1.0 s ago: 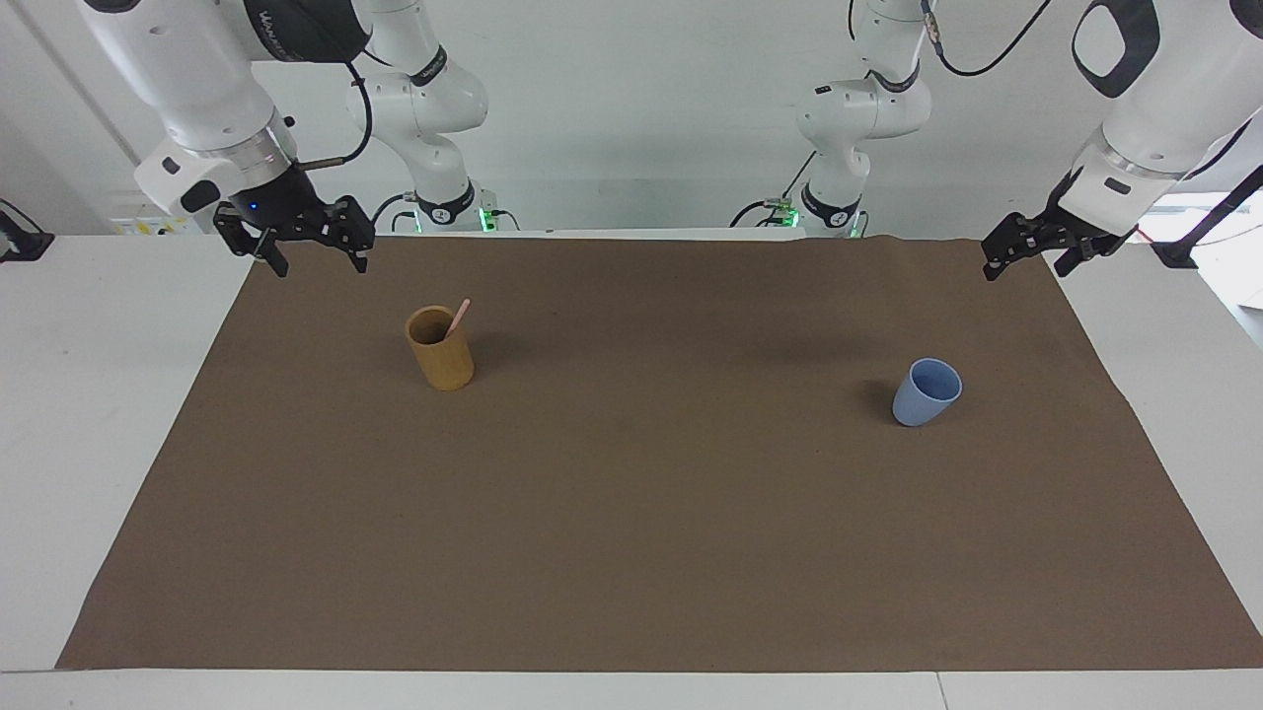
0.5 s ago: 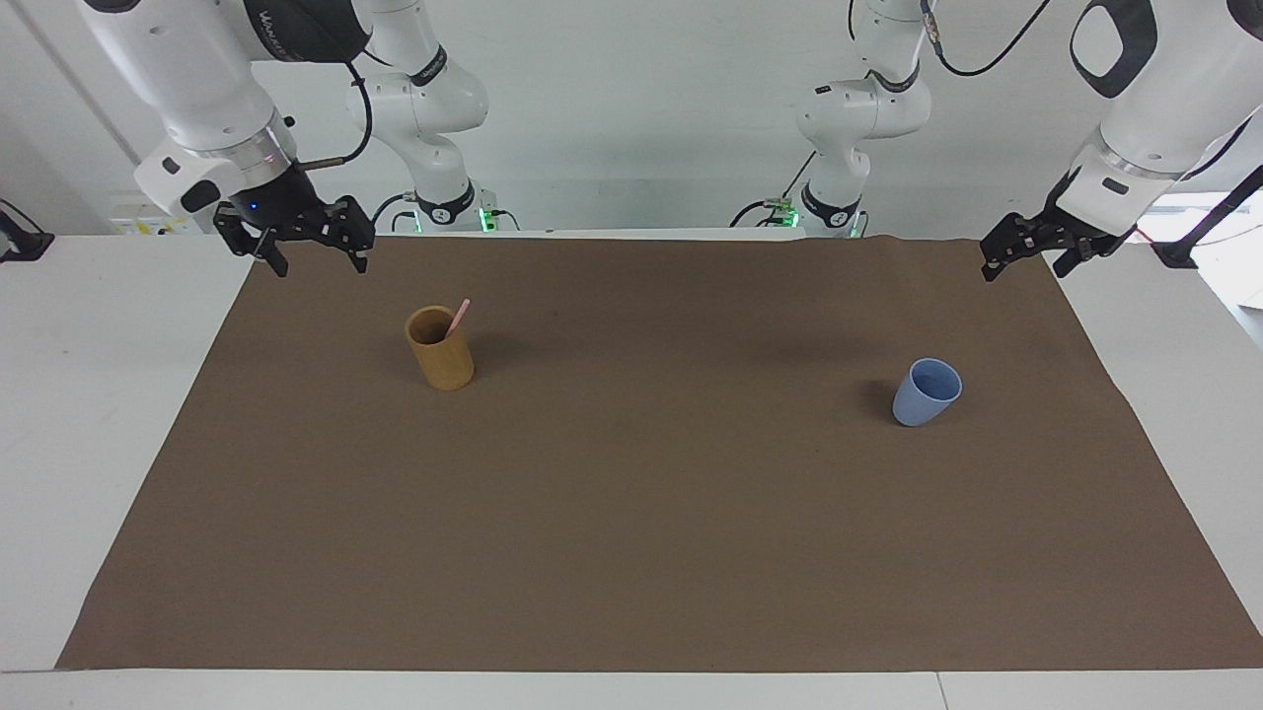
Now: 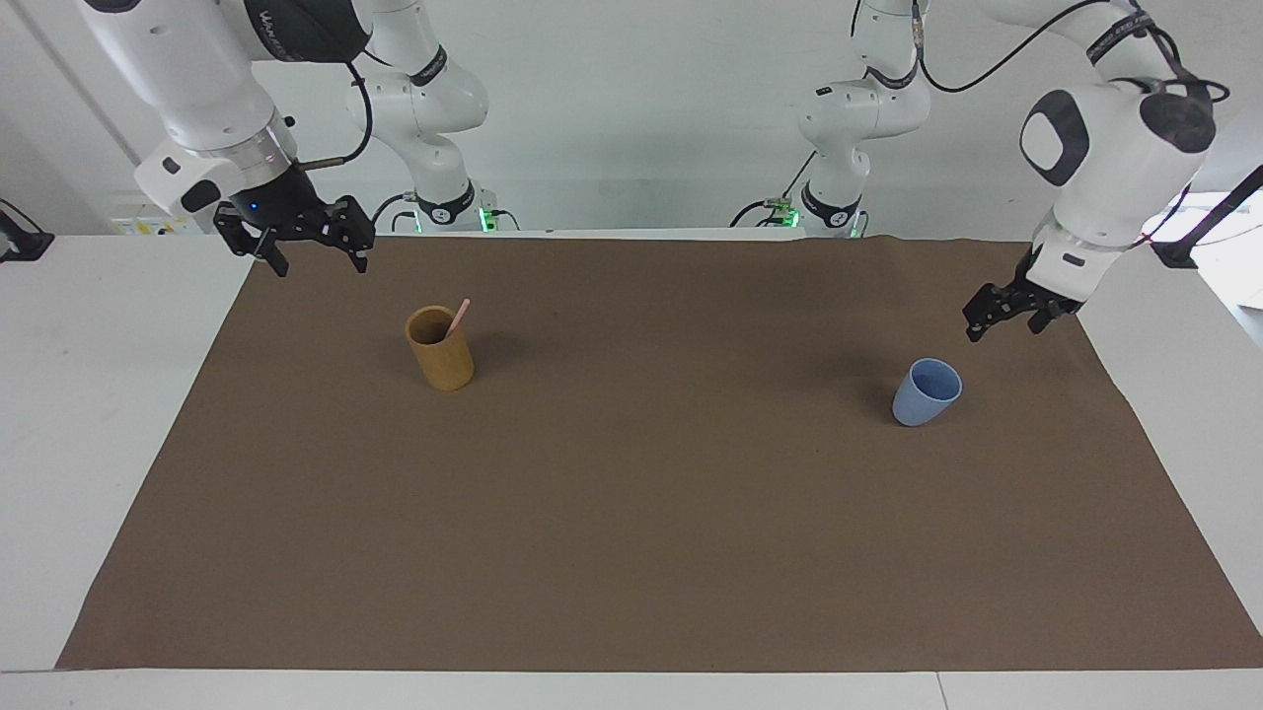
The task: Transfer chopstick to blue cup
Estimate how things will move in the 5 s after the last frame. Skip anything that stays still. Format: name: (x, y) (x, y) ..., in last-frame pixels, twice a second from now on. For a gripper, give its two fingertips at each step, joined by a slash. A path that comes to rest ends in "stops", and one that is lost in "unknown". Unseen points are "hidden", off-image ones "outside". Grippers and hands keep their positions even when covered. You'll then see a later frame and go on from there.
blue cup: (926, 392) (926, 392) (926, 392) (859, 392) (745, 382) (717, 374) stops
robot's left gripper: (976, 336)/(1033, 327) (951, 376)/(1002, 367) (946, 383)/(965, 377) (909, 385)/(911, 384) (739, 356)/(742, 356) (725, 362)/(744, 355) (741, 371)/(786, 350) (935, 351)/(985, 330) (1009, 291)/(1074, 284) stops
robot's right gripper: (287, 271)/(361, 268) (288, 271)/(362, 268) (372, 290)/(437, 288) (419, 307)/(478, 309) (432, 307)/(486, 309) (446, 305)/(486, 305) (441, 306)/(480, 302) (450, 305)/(487, 300) (450, 311)/(486, 307) (450, 312)/(480, 308) (453, 313)/(474, 309)

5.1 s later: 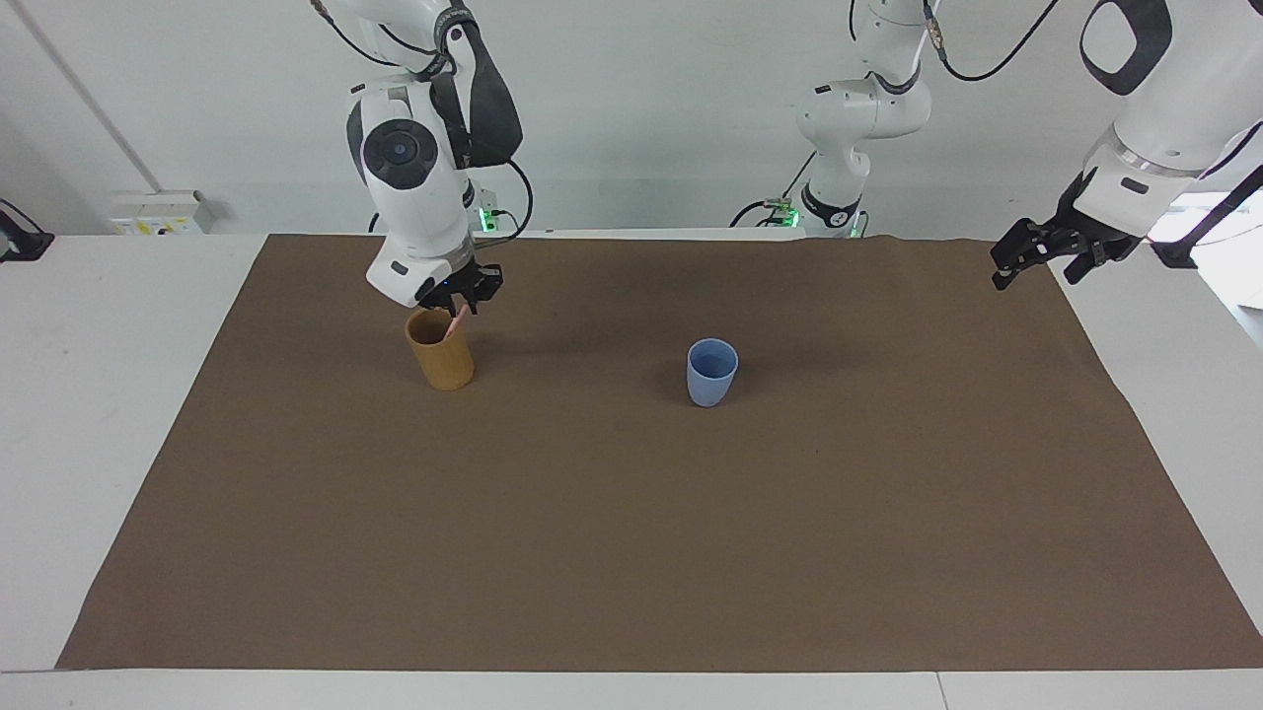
pink chopstick: (450, 333) (450, 331) (447, 324) (437, 293) (452, 236) (571, 263) (715, 274) (712, 308) (705, 324) (697, 341) (702, 339)
robot's right gripper: (454, 313)/(473, 310) (452, 309)/(462, 308) (441, 307)/(449, 306) (417, 266)/(426, 264) (423, 203)/(433, 201) (569, 217)/(579, 214) (710, 241)/(720, 240) (704, 273)/(713, 271) (696, 281)/(705, 279) (683, 283)/(716, 279) (590, 277)/(661, 270)

